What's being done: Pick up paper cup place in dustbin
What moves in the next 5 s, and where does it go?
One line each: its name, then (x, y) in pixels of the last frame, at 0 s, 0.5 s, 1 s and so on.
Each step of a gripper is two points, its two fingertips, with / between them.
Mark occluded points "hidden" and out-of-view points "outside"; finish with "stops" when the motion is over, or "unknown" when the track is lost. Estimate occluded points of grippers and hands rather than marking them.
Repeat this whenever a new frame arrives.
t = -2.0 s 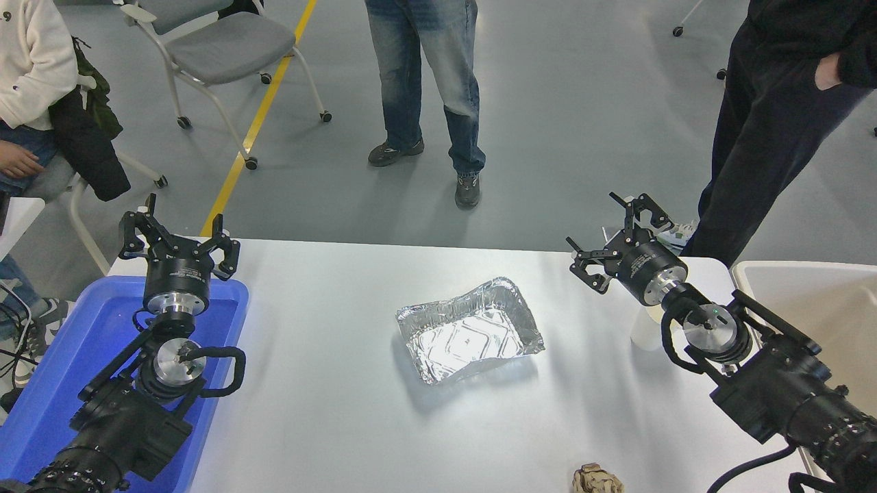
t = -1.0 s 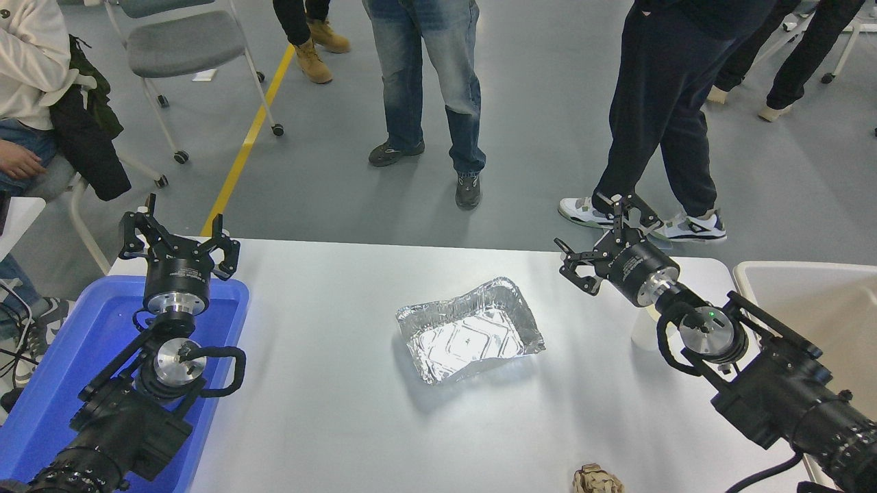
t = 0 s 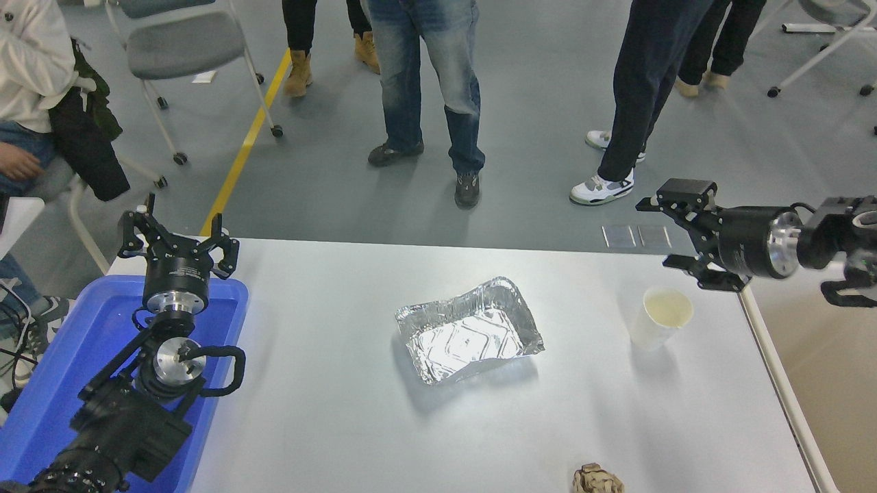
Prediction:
robot's right gripper: (634, 209)/(653, 261) (639, 231)/(691, 263) (630, 249)/(699, 256) (657, 273)/(732, 264) (662, 268)/(737, 258) (696, 235)/(768, 221) (704, 248)/(769, 237) (680, 274)/(739, 267) (678, 297)/(735, 291) (672, 311)/(719, 306) (688, 312)/(688, 312)

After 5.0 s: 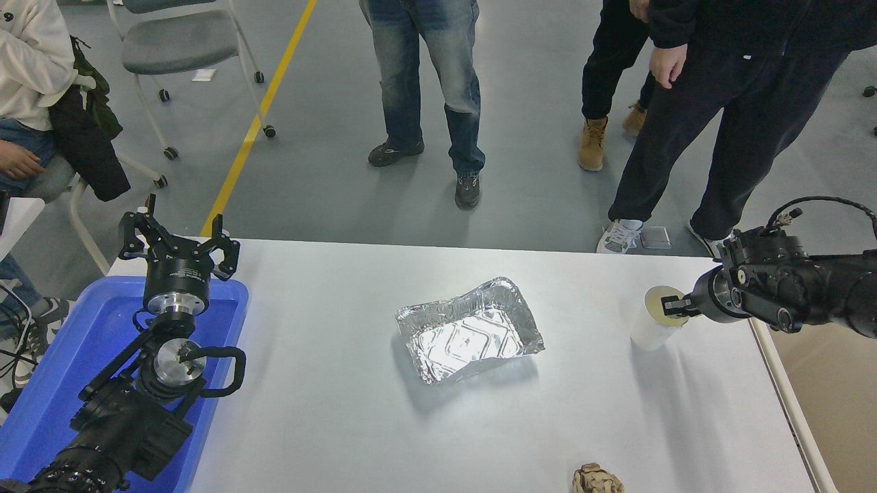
white paper cup: (660, 318) (662, 316) (675, 273) (718, 185) (797, 125) (858, 116) hidden hidden (873, 364) hidden hidden
robot's right gripper: (688, 313)/(688, 313) (685, 314)/(685, 314) (697, 273)/(697, 273) (744, 166)/(744, 166) (852, 104)/(852, 104) outside outside outside outside outside outside

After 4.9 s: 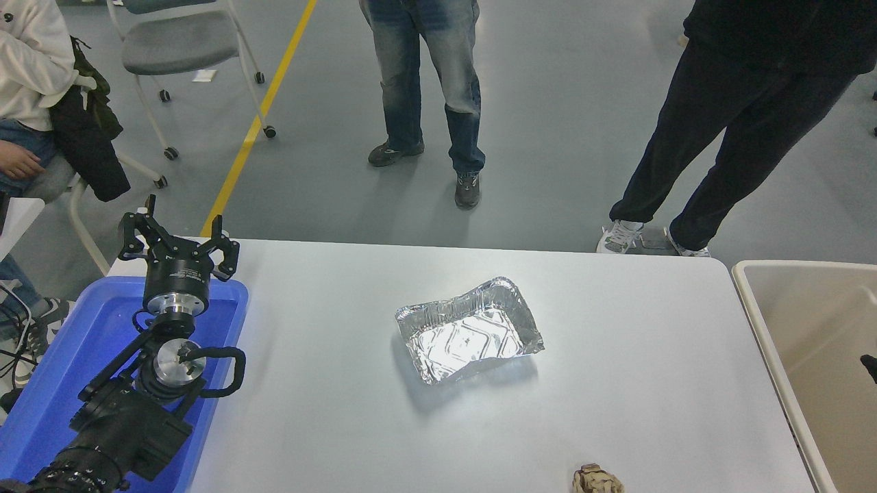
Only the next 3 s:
robot's right gripper: outside (846, 230)/(865, 284) (804, 187)/(848, 231) (726, 180)/(791, 197) (643, 211)/(714, 211) (637, 273)/(713, 260) (619, 287)/(698, 287)

